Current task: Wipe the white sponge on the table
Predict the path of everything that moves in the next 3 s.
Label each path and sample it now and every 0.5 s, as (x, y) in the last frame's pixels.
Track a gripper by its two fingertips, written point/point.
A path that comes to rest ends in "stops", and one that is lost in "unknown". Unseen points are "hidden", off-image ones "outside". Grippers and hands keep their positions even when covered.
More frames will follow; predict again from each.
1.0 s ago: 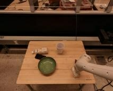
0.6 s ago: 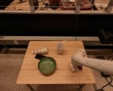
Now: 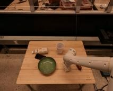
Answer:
white sponge: (66, 67) (63, 74) (68, 77) (71, 71) (73, 67) (70, 71) (66, 75)
dark red wrapper: (79, 65) (79, 65) hidden hidden (80, 63) stops
robot's right gripper: (68, 64)/(67, 65) (65, 72)/(63, 73) (71, 75)/(70, 76) (78, 69)/(77, 70) (75, 64)/(73, 64) (68, 65)/(66, 66) (66, 72)/(64, 73)

